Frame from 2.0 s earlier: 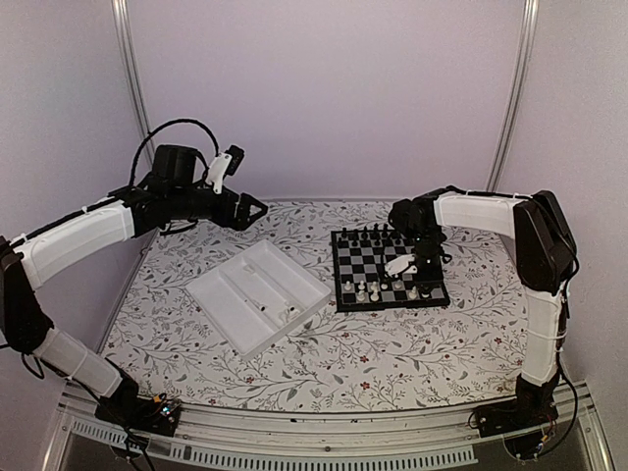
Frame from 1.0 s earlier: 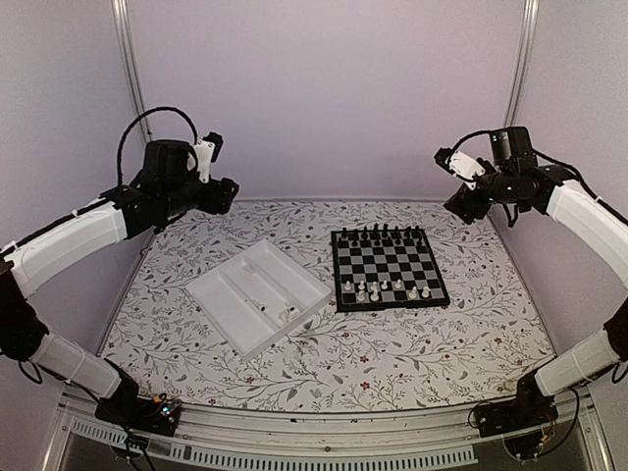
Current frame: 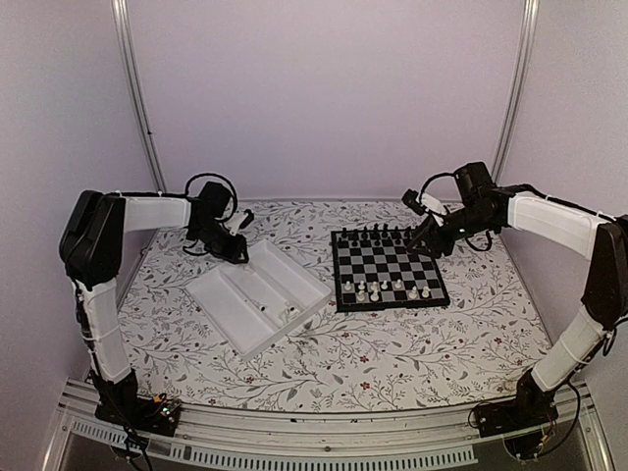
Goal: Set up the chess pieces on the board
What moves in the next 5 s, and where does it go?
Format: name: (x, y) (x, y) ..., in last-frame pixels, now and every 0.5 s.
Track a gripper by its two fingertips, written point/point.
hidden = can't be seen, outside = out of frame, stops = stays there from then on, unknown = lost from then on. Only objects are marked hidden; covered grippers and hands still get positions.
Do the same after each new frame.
small white chess piece: (249, 269) (250, 270) (251, 274) (254, 273) (261, 259) (265, 253) (267, 253) (279, 252) (326, 240) (341, 274) (345, 288)
robot's left gripper: (239, 259)/(247, 261) (244, 266)/(249, 267) (250, 268)/(251, 268) (247, 275)/(248, 275) (258, 256)/(259, 256) (261, 253)/(262, 252) (264, 253)/(265, 252) (265, 255)/(267, 253) (266, 210)/(273, 208) (257, 225)/(266, 226) (256, 227)/(265, 228)
robot's right gripper: (407, 250)/(413, 238) (406, 252)/(412, 240) (403, 254)/(408, 243) (360, 260)/(362, 249) (311, 240)/(319, 233) (273, 257)/(280, 252) (271, 257)/(277, 253) (272, 254)/(273, 253) (327, 245)/(329, 243) (348, 276)/(349, 274) (353, 294)/(353, 292)

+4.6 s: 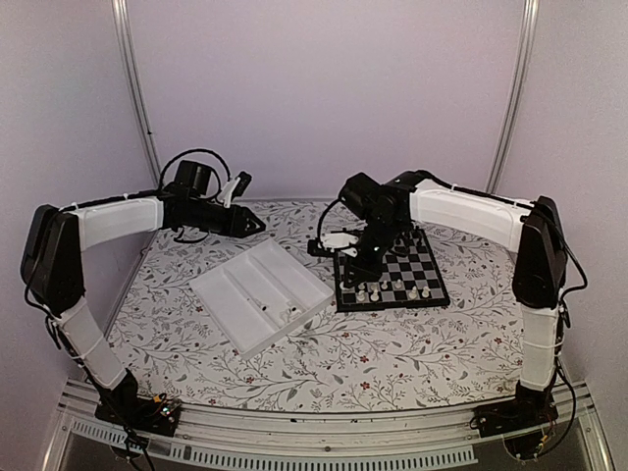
small white chess piece: (343, 285) (346, 289) (348, 293) stops
robot's left gripper: (255, 227)/(264, 228) (256, 227)/(265, 228) (257, 232)/(265, 232) (257, 234)/(266, 234) (258, 237)/(266, 237) (270, 253)/(280, 256) (274, 295)/(286, 301) (284, 304)/(295, 309) (292, 308)/(296, 310) (289, 301)/(290, 302) (287, 289)/(289, 290)
robot's right gripper: (348, 284)/(349, 281) (353, 295)/(354, 292) (351, 296)/(351, 293) (352, 295)/(353, 293) (352, 299)/(353, 292) (352, 285)/(354, 273) (373, 249)/(378, 236) (370, 258)/(375, 245) (369, 258)/(374, 246) (366, 263)/(372, 251) (333, 255)/(338, 249)

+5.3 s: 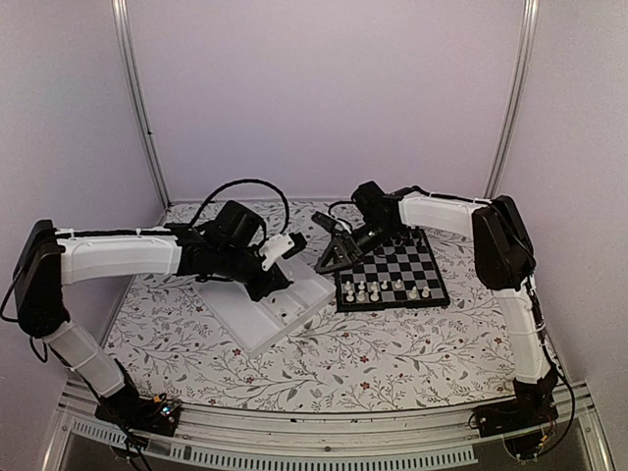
tall white chess piece: (271, 298) (271, 298) (271, 298) (271, 298) (271, 298) (271, 298) (269, 296) (266, 292) (264, 286) (273, 283) (302, 277)
robot's left gripper: (287, 284)/(288, 286) (289, 284)/(290, 287) (290, 285)/(292, 289) (270, 284)/(278, 291) (267, 285)/(278, 286) (268, 296)/(285, 293) (267, 301)/(281, 297) (264, 290)/(272, 289) (258, 287)/(263, 286) (258, 288)/(260, 288) (287, 289)/(289, 290)
robot's right gripper: (316, 271)/(319, 273) (300, 272)/(301, 279) (297, 275)/(298, 282) (310, 274)/(313, 276) (327, 256)/(331, 254) (342, 252)/(344, 251) (346, 249)/(348, 248) (348, 246)/(350, 246) (348, 246)/(350, 246) (348, 247)/(350, 247) (340, 255)/(341, 257)

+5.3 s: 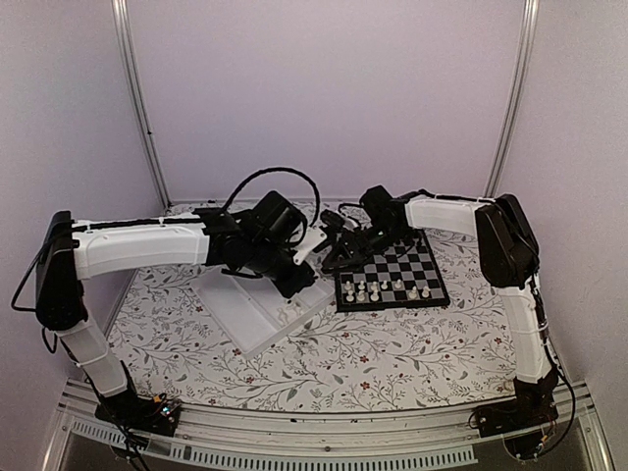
tall white chess piece: (319, 274) (323, 273) (327, 274) (358, 274) (388, 280) (393, 287) (397, 287) (398, 287) (398, 290) (390, 293) (387, 293)
robot's left gripper: (310, 282)/(311, 283) (319, 281)/(320, 283) (317, 278)/(321, 284) (302, 227)/(328, 256) (292, 211)/(322, 236) (281, 196)/(315, 220) (284, 197)/(318, 223) (285, 198)/(319, 224) (286, 198)/(320, 225) (288, 199)/(322, 228) (291, 202)/(325, 231)
robot's right gripper: (325, 266)/(324, 272) (322, 266)/(319, 271) (322, 267)/(322, 268) (359, 248)/(359, 247) (387, 280)/(388, 276) (393, 276)/(394, 273) (395, 283)/(397, 280) (396, 283)/(398, 280) (395, 289)/(396, 285) (386, 294)/(387, 289) (386, 299)/(389, 290)

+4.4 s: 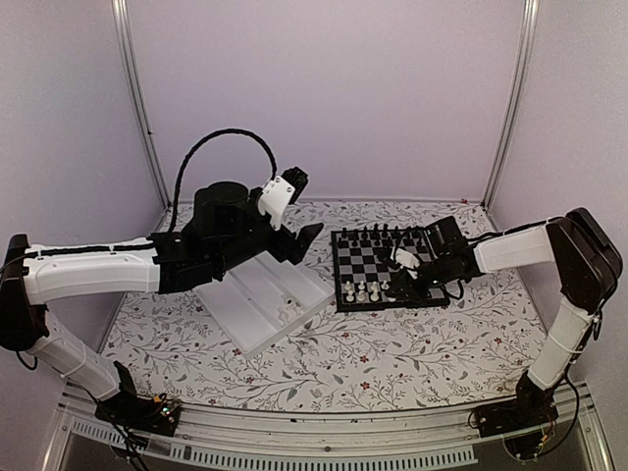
tall white chess piece: (391, 293) (387, 293) (386, 293) (390, 266) (392, 255) (391, 257) (391, 257) (401, 253) (398, 273) hidden hidden
robot's left gripper: (287, 199)/(322, 227) (291, 201)/(324, 231) (292, 202)/(325, 232) (293, 207)/(326, 232) (339, 232)/(361, 237) (372, 251)/(382, 248) (386, 254)/(390, 253) (395, 243)/(397, 243) (400, 273)/(402, 275) (391, 280)/(393, 283) (388, 287)/(390, 290)
robot's right gripper: (386, 294)/(388, 289) (386, 299)/(388, 290) (389, 298)/(392, 291) (393, 281)/(395, 276) (398, 261)/(399, 256) (398, 262)/(398, 257) (398, 263)/(398, 258) (412, 256)/(415, 245) (440, 233)/(448, 224) (440, 236)/(449, 228) (439, 238)/(448, 230)

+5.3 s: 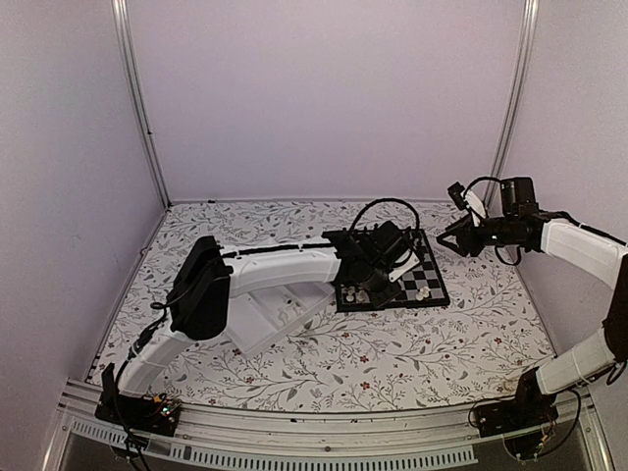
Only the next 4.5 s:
robot's left gripper: (385, 284)/(391, 293) (382, 272)/(393, 288) (325, 232)/(340, 245) (324, 247)/(338, 261) (326, 248)/(340, 263) (326, 249)/(341, 264) (327, 249)/(341, 265) (306, 252)/(319, 260) (277, 308)/(290, 310) (278, 322)/(289, 323)
robot's right gripper: (438, 239)/(447, 231) (437, 252)/(444, 242) (427, 288)/(429, 277) (419, 295)/(420, 286) (421, 296)/(421, 289) (416, 290)/(416, 288) (412, 290)/(413, 284) (407, 249)/(409, 238) (409, 240)/(413, 230) (406, 244)/(409, 235)

